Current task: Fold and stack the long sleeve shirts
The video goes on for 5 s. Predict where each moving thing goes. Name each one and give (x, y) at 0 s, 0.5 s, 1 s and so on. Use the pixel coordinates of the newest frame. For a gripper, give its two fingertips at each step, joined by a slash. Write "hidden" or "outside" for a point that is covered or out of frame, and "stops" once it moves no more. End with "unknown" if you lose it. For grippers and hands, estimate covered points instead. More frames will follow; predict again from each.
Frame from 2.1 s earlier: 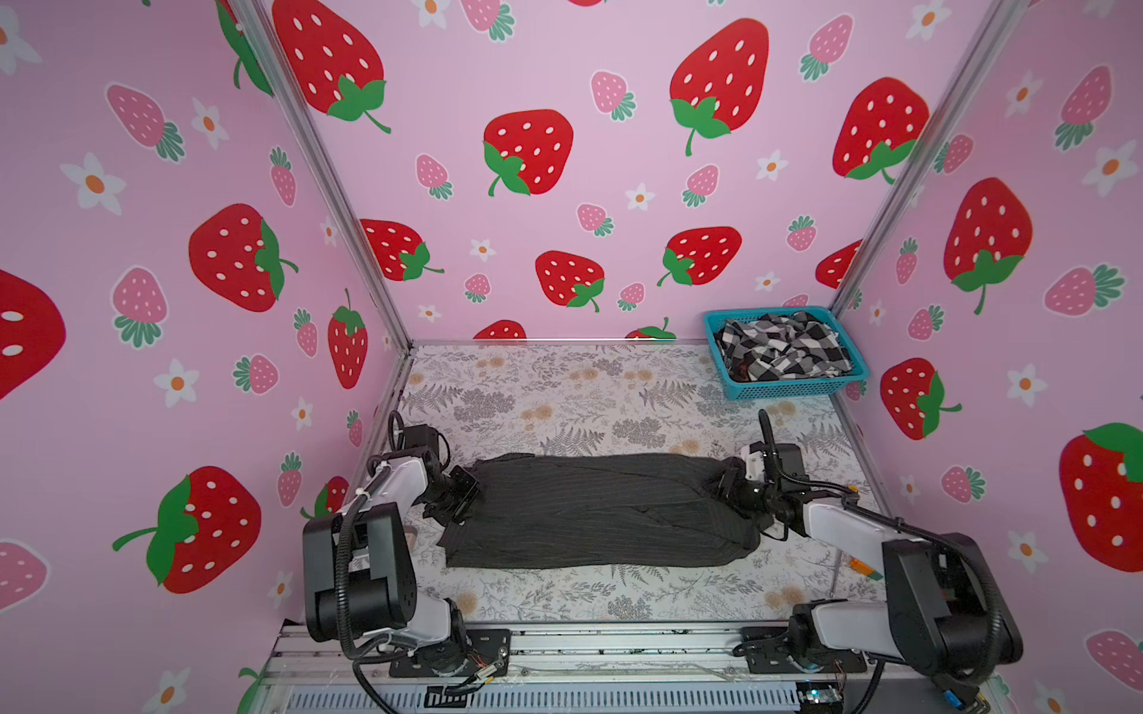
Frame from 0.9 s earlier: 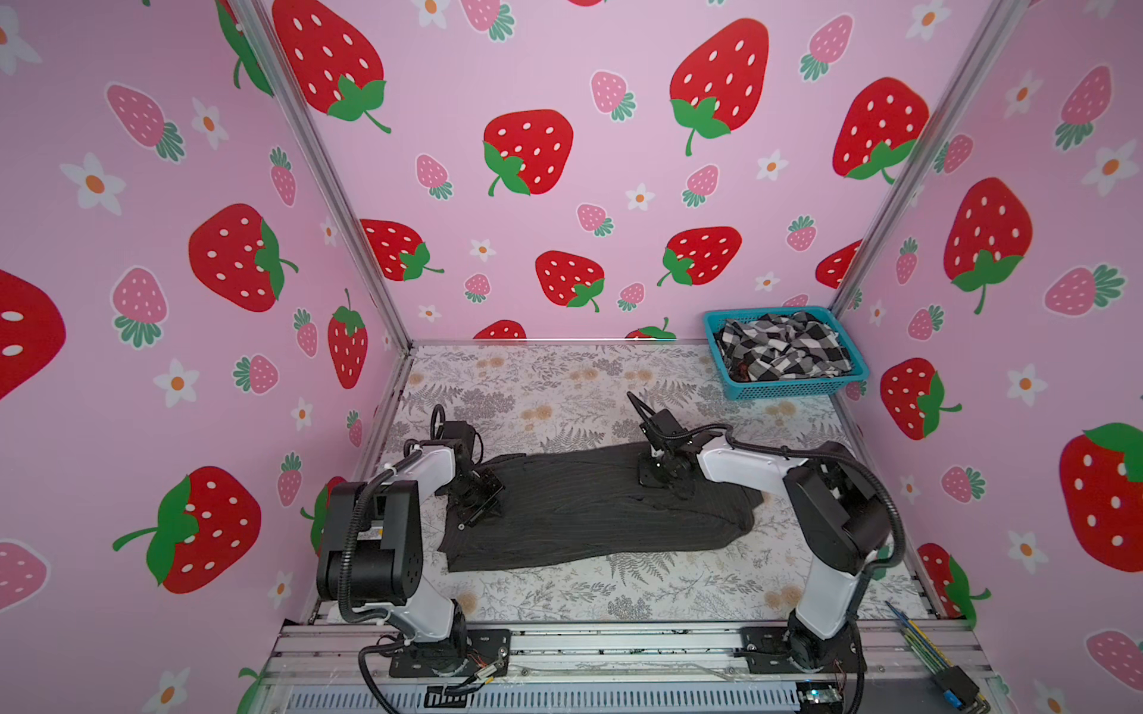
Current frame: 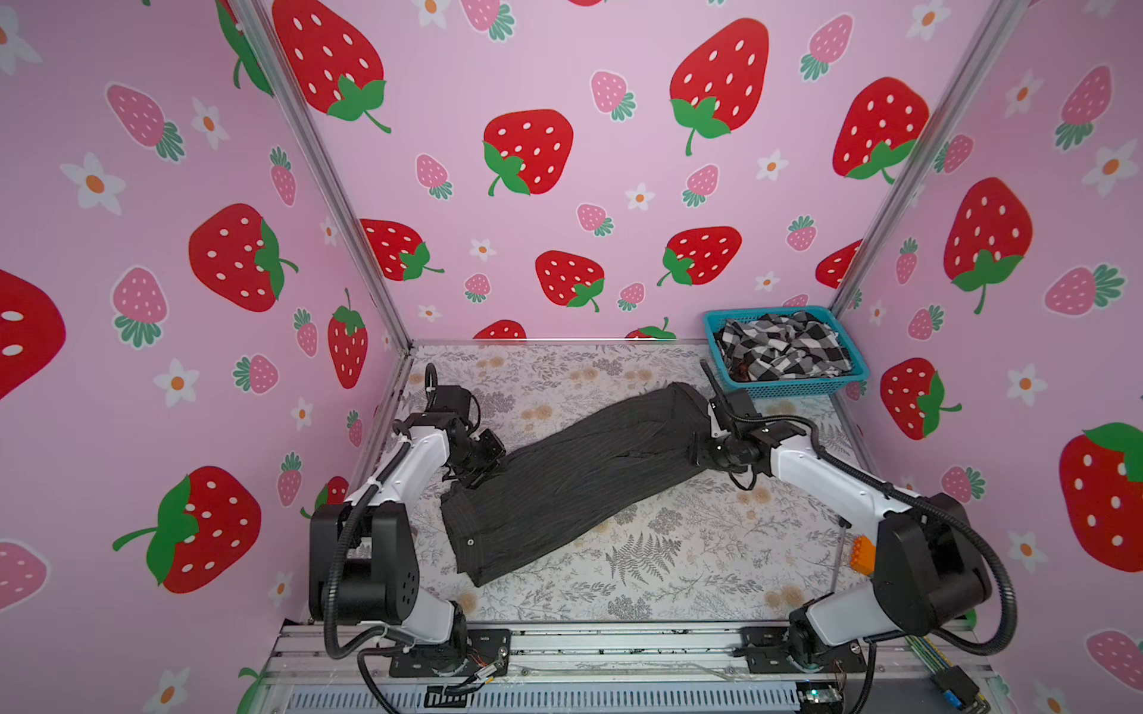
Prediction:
dark grey pinstriped shirt: (575, 482) (577, 477) (578, 472) (583, 474) (584, 475) (595, 466) (604, 461) (604, 461) (614, 458) stops
robot's left gripper: (505, 470)/(505, 470) (509, 496)/(509, 495) (521, 518)/(522, 518) (540, 494)/(551, 487) (524, 517)/(525, 517) (566, 537)/(566, 537) (590, 508)/(602, 503) (563, 511)/(563, 511) (579, 540)/(579, 540) (573, 502)/(595, 495) (545, 512)/(565, 502)
robot's right gripper: (685, 454)/(711, 458) (687, 459)/(690, 459) (669, 420)/(675, 421) (651, 402)/(676, 400) (617, 470)/(633, 470) (633, 432)/(643, 433) (632, 408)/(647, 408) (608, 486)/(629, 482) (627, 490)/(646, 490) (644, 468)/(664, 468) (588, 485)/(620, 477)

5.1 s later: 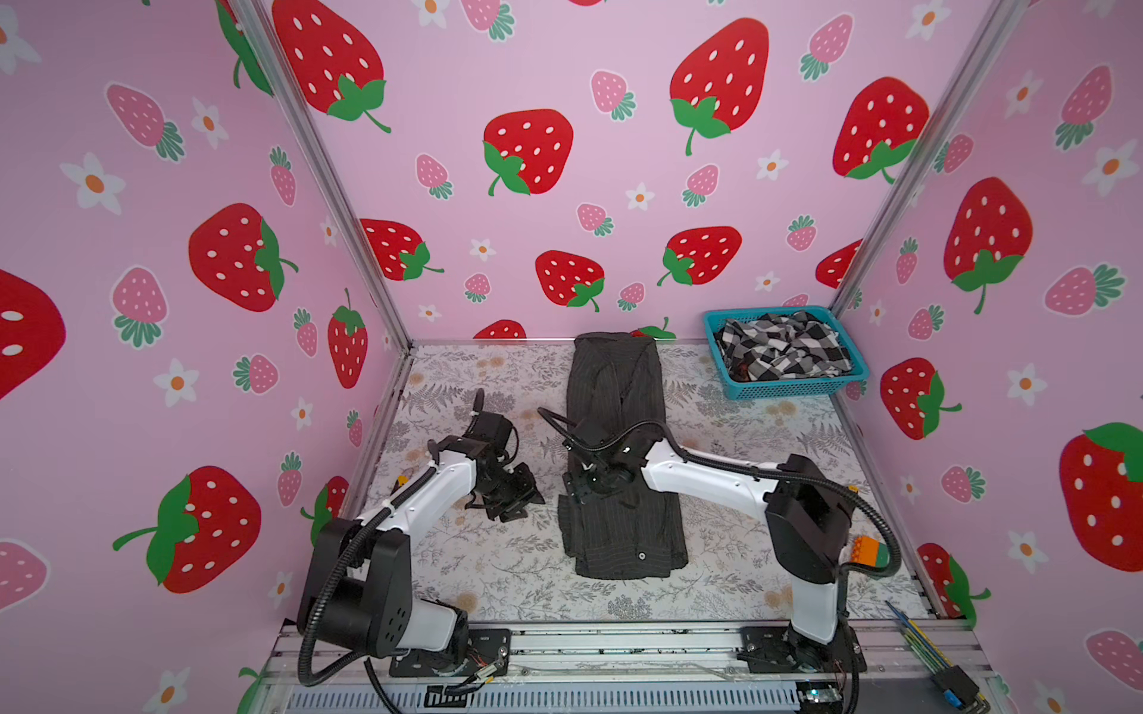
robot's left gripper: (529, 514)/(545, 503) (529, 514)/(541, 502) (546, 510)/(556, 500) (574, 483)/(578, 479) (586, 548)/(591, 543) (545, 528)/(570, 502) (564, 544)/(585, 529) (577, 553)/(591, 544) (595, 527)/(595, 526) (592, 519)/(593, 519) (578, 549)/(579, 548)
robot's right gripper: (571, 492)/(603, 481) (572, 514)/(593, 505) (602, 495)/(603, 495) (600, 487)/(601, 487) (601, 482)/(602, 482) (577, 489)/(606, 480) (645, 508)/(676, 505) (662, 543)/(689, 547) (667, 535)/(668, 535) (668, 514)/(669, 514) (676, 535)/(677, 535)

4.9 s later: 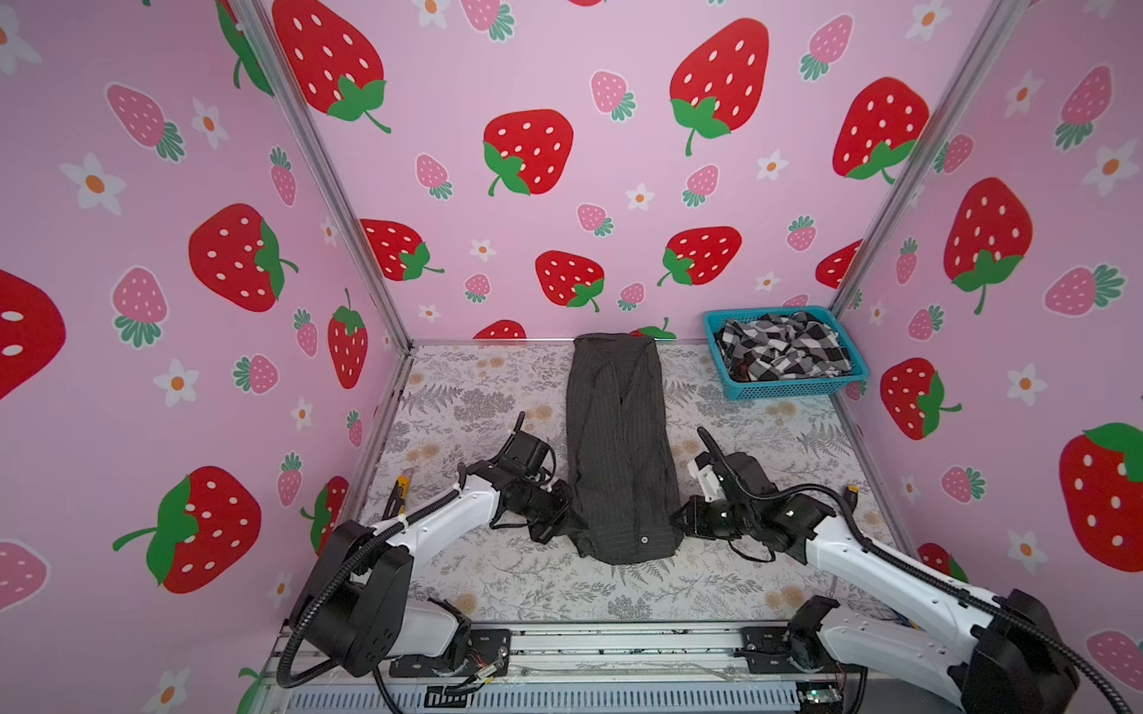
dark grey pinstriped shirt: (620, 452) (616, 469) (616, 429) (616, 410) (615, 396) (614, 394) (614, 394) (614, 410) (613, 438) (613, 461) (613, 461)
robot's left gripper: (586, 528)/(587, 528) (577, 563)/(577, 563) (594, 446)/(595, 446) (593, 411)/(593, 411) (588, 393)/(588, 393) (569, 388)/(580, 362) (612, 425)/(615, 421) (592, 468)/(592, 467) (585, 503)/(586, 502) (591, 438)/(599, 431) (543, 436)/(551, 427)
robot's right gripper: (672, 521)/(672, 522) (673, 553)/(673, 553) (661, 451)/(662, 451) (661, 412)/(662, 412) (652, 379)/(652, 379) (638, 372)/(661, 384) (643, 407)/(657, 409) (635, 461)/(647, 461) (642, 497)/(655, 498) (627, 416)/(642, 418) (581, 473)/(604, 464)

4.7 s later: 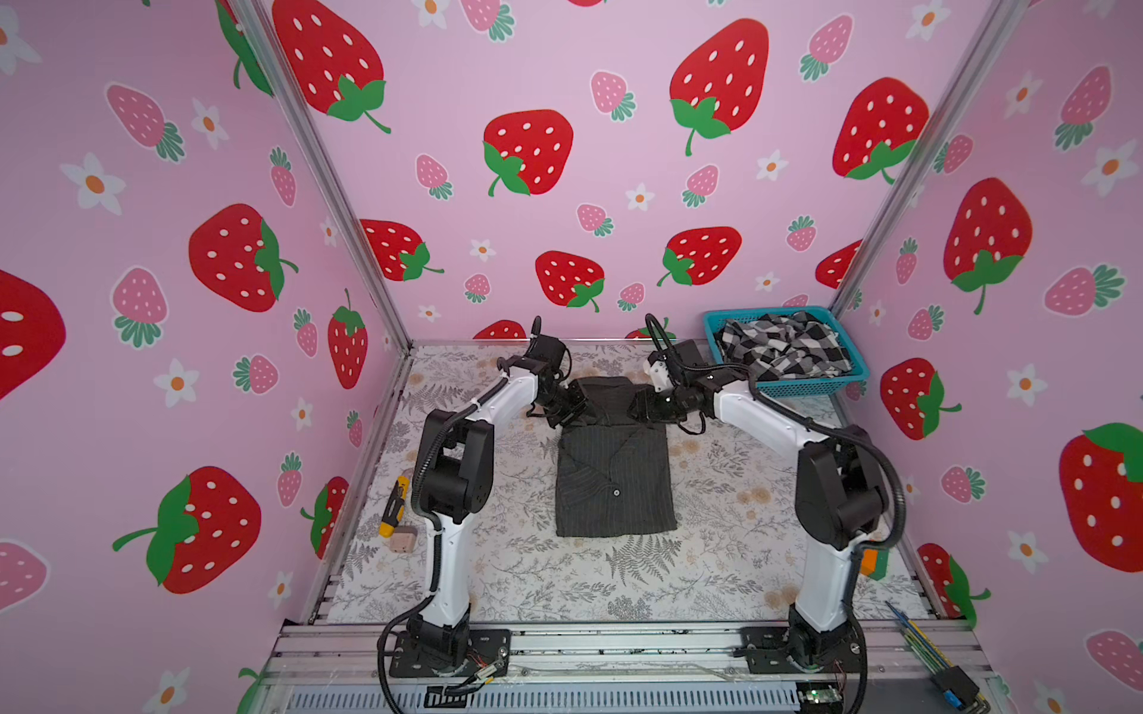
robot's left gripper: (587, 422)/(596, 415) (529, 459)/(536, 450) (543, 480)/(551, 470) (563, 489)/(572, 480) (581, 436)/(588, 429) (578, 445)/(587, 437) (544, 473)/(571, 457) (544, 525)/(571, 505) (560, 540)/(575, 526) (558, 538)/(575, 522) (565, 525)/(569, 521)
robot's right gripper: (626, 414)/(644, 415) (579, 510)/(603, 506) (577, 485)/(595, 488) (589, 422)/(604, 429) (619, 419)/(636, 423) (622, 432)/(644, 435) (656, 433)/(684, 429) (662, 517)/(687, 518) (656, 528)/(672, 531) stops

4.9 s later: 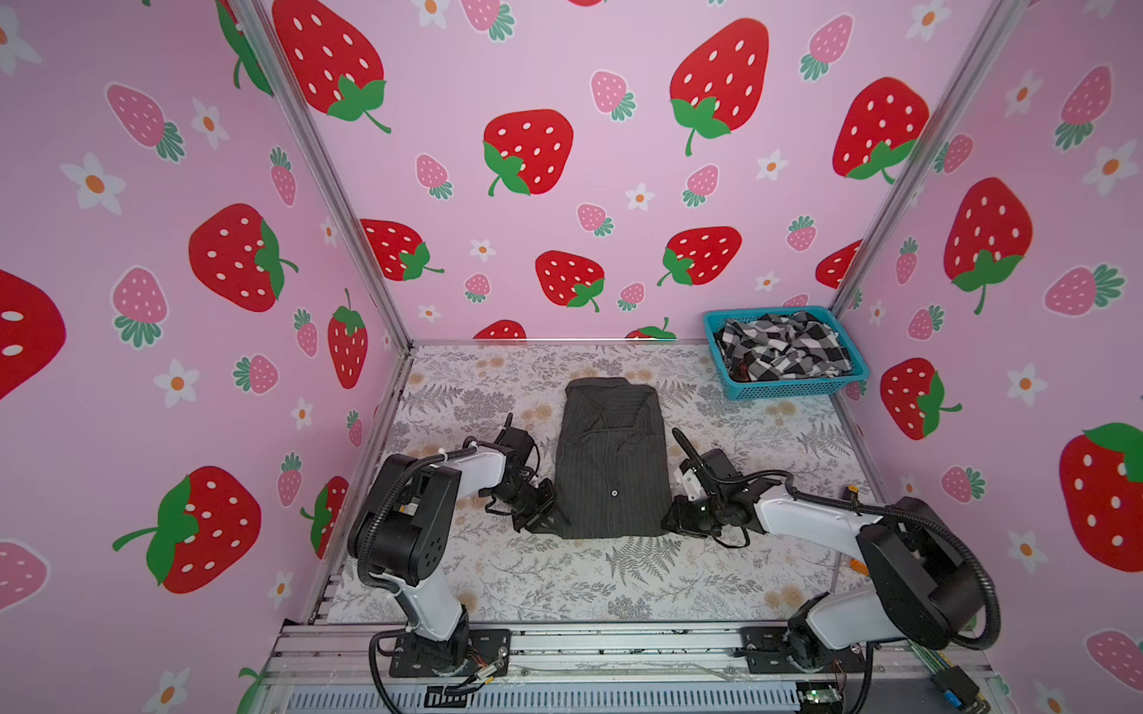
dark grey pinstriped shirt: (613, 464) (608, 473) (615, 447) (625, 413) (629, 404) (624, 433) (620, 462) (627, 456) (632, 446) stops
robot's left gripper: (560, 532)/(568, 525) (562, 528)/(563, 527) (556, 580)/(557, 579) (583, 468)/(583, 467) (602, 342)/(602, 342) (591, 416)/(591, 415) (560, 543)/(560, 543) (607, 391)/(614, 384) (556, 377)/(569, 360) (578, 406)/(608, 387) (587, 408)/(609, 396)
robot's right gripper: (662, 526)/(670, 528) (659, 530)/(660, 530) (672, 574)/(672, 574) (671, 467)/(671, 467) (670, 338)/(671, 339) (663, 432)/(664, 432) (674, 530)/(674, 530) (677, 408)/(697, 414) (668, 396)/(696, 398) (647, 406)/(675, 403) (680, 423)/(707, 427)

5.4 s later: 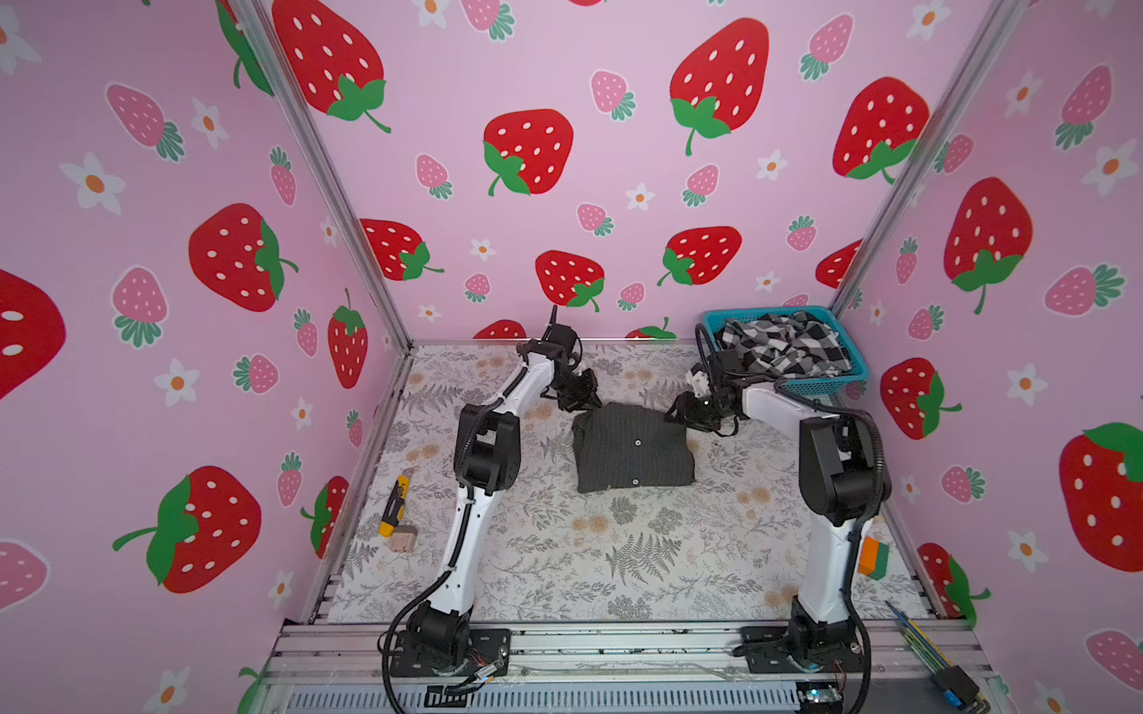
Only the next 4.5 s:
dark grey pinstriped shirt: (632, 446) (624, 436) (614, 442) (611, 443) (610, 443) (606, 445) (602, 438) stops
robot's left gripper: (600, 407)/(603, 405) (584, 399)/(585, 399) (560, 436)/(560, 436) (541, 406)/(555, 394) (585, 427)/(587, 426) (565, 427)/(574, 421) (603, 467)/(609, 464) (635, 462)/(641, 458) (619, 499)/(619, 499) (607, 466)/(617, 458)
robot's right gripper: (665, 418)/(680, 423) (661, 385)/(661, 385) (624, 392)/(628, 392) (633, 377)/(658, 378) (635, 446)/(644, 444) (611, 443)/(618, 442) (604, 415)/(615, 413) (625, 404)/(635, 404) (631, 421)/(637, 421) (631, 410)/(641, 410)

